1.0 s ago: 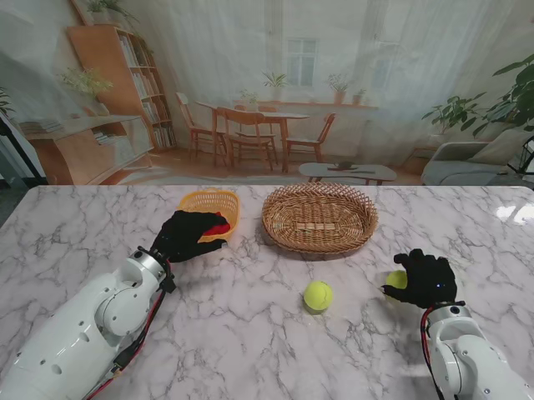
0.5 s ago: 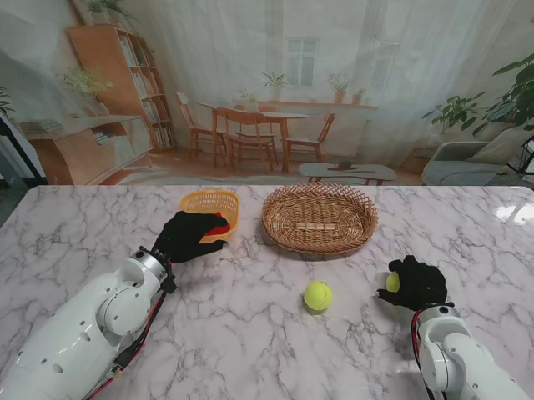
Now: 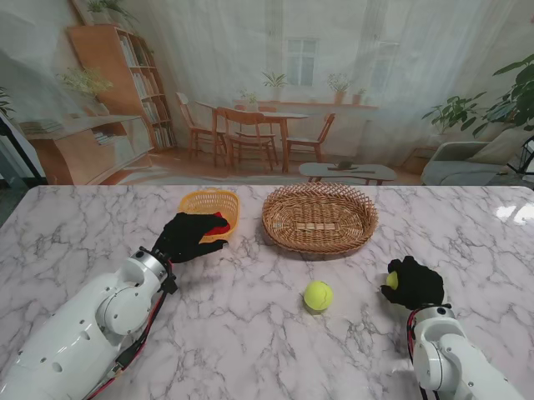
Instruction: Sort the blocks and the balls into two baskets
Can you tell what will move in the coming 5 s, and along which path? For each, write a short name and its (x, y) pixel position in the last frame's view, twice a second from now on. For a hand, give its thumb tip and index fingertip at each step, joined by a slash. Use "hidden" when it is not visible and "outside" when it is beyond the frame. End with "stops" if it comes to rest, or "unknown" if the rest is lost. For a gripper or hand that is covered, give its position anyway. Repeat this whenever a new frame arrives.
yellow tennis ball: (400, 282) (402, 263) (371, 240) (345, 217) (335, 203) (342, 221) (344, 225) (341, 214) hidden (355, 225) (355, 225)
right black robot hand: (380, 288)/(389, 270) (382, 271)/(390, 252) (353, 250)/(358, 230) (328, 228)/(331, 211) (321, 217)/(322, 200) (320, 217)/(322, 200) (317, 219)/(319, 201) (313, 230)/(315, 207) (309, 257)/(308, 231) (301, 289)/(299, 260) (302, 310)/(302, 281)

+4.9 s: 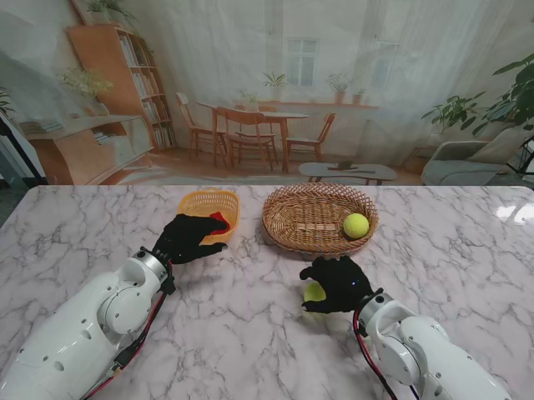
yellow tennis ball: (318, 295) (320, 297) (323, 293) (324, 277) (315, 251) (309, 223) (309, 202) (316, 212) (330, 229) hidden hidden
right black robot hand: (302, 306)/(301, 277) (304, 315)/(303, 289) (309, 307)/(307, 286) (311, 291)/(307, 270) (302, 266)/(298, 245) (296, 235)/(294, 217) (296, 214)/(295, 199) (294, 209)/(296, 194) (287, 204)/(291, 186) (276, 211)/(277, 188) (275, 232)/(276, 208)

